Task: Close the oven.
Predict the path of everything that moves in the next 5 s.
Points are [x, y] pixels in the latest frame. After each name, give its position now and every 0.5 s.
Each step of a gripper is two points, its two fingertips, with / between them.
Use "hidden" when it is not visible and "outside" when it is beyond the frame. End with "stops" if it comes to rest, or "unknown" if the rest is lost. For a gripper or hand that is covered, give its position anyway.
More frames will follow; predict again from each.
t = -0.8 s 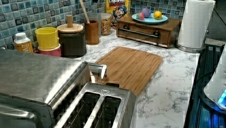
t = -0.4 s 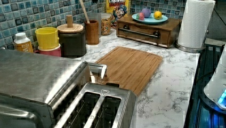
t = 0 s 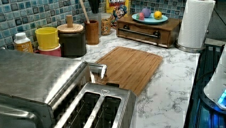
toaster oven door: [66, 74] [66, 74] [66, 74] [66, 74] [66, 74] [66, 74] [66, 74] [66, 74] [66, 74] [65, 72] [63, 68]
black robot gripper: [94, 13]/[96, 13] [90, 23]/[93, 24] [87, 34]/[90, 34] [84, 43]/[87, 44] [82, 51]/[85, 52] [81, 59]/[83, 60] [79, 64]/[82, 65] [78, 67]/[81, 68] [78, 67]/[81, 68] [74, 61]/[77, 62] [68, 53]/[71, 53]

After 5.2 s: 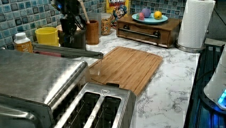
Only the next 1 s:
toaster oven door: [63, 66] [58, 66] [53, 66]
black robot gripper: [66, 49]/[69, 50] [51, 46]/[55, 47] [37, 44]/[41, 44]

